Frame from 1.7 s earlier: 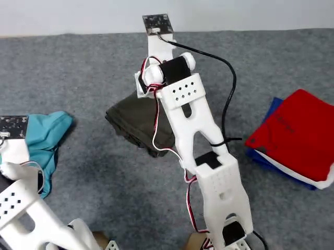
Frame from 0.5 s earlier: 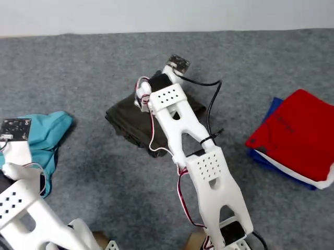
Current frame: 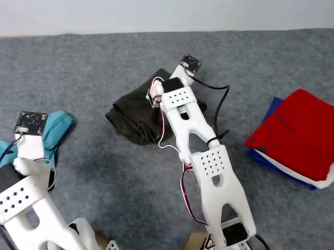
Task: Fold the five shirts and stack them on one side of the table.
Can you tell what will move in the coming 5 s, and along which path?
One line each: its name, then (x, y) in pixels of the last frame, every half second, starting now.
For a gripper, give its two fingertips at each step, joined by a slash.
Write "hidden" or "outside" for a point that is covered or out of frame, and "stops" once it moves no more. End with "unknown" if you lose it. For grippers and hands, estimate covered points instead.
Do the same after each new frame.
olive green shirt: (155, 110) (152, 107) (162, 102) (195, 90) (235, 90) (266, 106) (281, 116) (289, 122) (292, 125) stops
right gripper: (165, 109)/(170, 112) (164, 102)/(169, 104) (173, 91)/(178, 94) (201, 74)/(206, 76) (236, 71)/(242, 74) (280, 87)/(285, 89) (309, 99)/(314, 102) (321, 108)/(327, 111) (318, 108)/(327, 112) (308, 104)/(321, 110) (283, 113)/(297, 117)

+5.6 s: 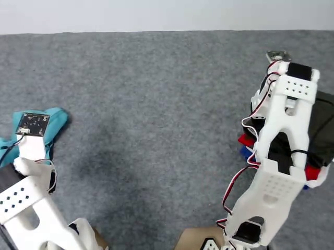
right gripper: (256, 122)/(270, 126) (254, 120)/(268, 123) (255, 124)/(267, 126) (255, 125)/(266, 126) (254, 122)/(265, 123) (254, 119)/(264, 119) (254, 115)/(265, 115) (261, 111)/(274, 111) (302, 131)/(314, 134) (317, 157)/(327, 161) (317, 155)/(327, 159)

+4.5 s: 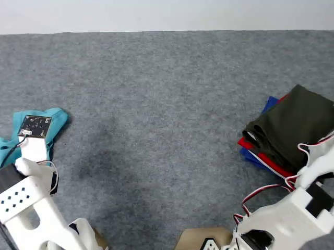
left gripper: (50, 180)/(44, 179) (50, 180)/(44, 179) (50, 180)/(44, 179) (50, 180)/(44, 179) (50, 180)/(44, 179) (50, 180)/(44, 179) (50, 180)/(44, 179) (49, 178)/(42, 177) (42, 172)/(33, 171) (31, 161)/(16, 159) (16, 143)/(3, 134)
right gripper: (318, 159)/(328, 162) (317, 155)/(327, 159) (321, 158)/(329, 162) (310, 153)/(319, 156) (265, 131)/(277, 133) (254, 124)/(263, 124) (250, 120)/(258, 120) (245, 129)/(255, 128) (251, 145)/(261, 144) (257, 159)/(266, 159) (256, 162)/(265, 161)

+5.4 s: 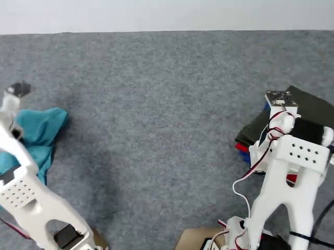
teal shirt: (26, 150) (79, 63) (90, 113) (98, 154) (98, 154) (98, 154) (98, 147) (91, 127) (77, 113) (83, 112) (128, 143)
left gripper: (20, 138)/(13, 132) (70, 39)/(65, 36) (78, 93)/(66, 85) (82, 144)/(66, 131) (81, 178)/(64, 165) (91, 197)/(77, 185) (84, 179)/(77, 173) (66, 130)/(61, 127) (51, 80)/(45, 77) (72, 44)/(63, 44) (140, 73)/(99, 63)
right gripper: (256, 162)/(265, 161) (256, 162)/(265, 161) (243, 158)/(252, 156) (232, 155)/(241, 152) (231, 157)/(240, 154) (230, 161)/(239, 158) (230, 161)/(239, 158) (230, 161)/(239, 158) (229, 162)/(238, 159) (228, 162)/(237, 159) (236, 157)/(250, 154)

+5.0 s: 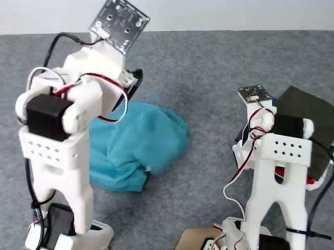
teal shirt: (128, 143) (127, 142) (127, 142) (127, 142) (126, 143) (125, 143) (127, 141) (128, 141) (128, 141) (133, 134) (142, 121)
left gripper: (140, 73)/(99, 63) (100, 95)/(76, 91) (47, 120)/(28, 119) (15, 136)/(0, 137) (15, 136)/(0, 137) (31, 133)/(14, 133) (89, 149)/(69, 143) (139, 187)/(123, 173) (140, 194)/(128, 183) (115, 170)/(109, 166) (73, 135)/(68, 132)
right gripper: (236, 157)/(250, 154) (208, 162)/(222, 156) (173, 176)/(186, 165) (152, 182)/(162, 172) (154, 175)/(159, 170) (171, 147)/(176, 143) (197, 113)/(202, 110) (205, 108)/(210, 105) (205, 108)/(210, 105) (212, 104)/(217, 101) (226, 96)/(232, 93)

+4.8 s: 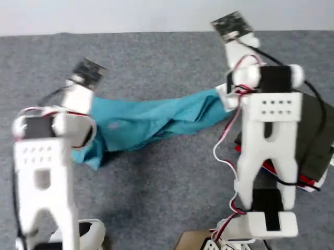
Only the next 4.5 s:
teal shirt: (141, 123) (143, 119) (142, 125) (141, 134) (141, 135) (141, 135) (142, 134) (144, 130) stops
left gripper: (83, 141)/(78, 138) (57, 126)/(51, 124) (50, 144)/(41, 137) (49, 169)/(36, 158) (82, 149)/(68, 136) (107, 137)/(94, 124) (106, 131)/(97, 119) (98, 113)/(93, 108) (100, 136)/(93, 124) (104, 146)/(98, 135)
right gripper: (223, 97)/(229, 94) (231, 94)/(236, 91) (226, 95)/(231, 92) (217, 98)/(222, 95) (216, 100)/(221, 97) stops

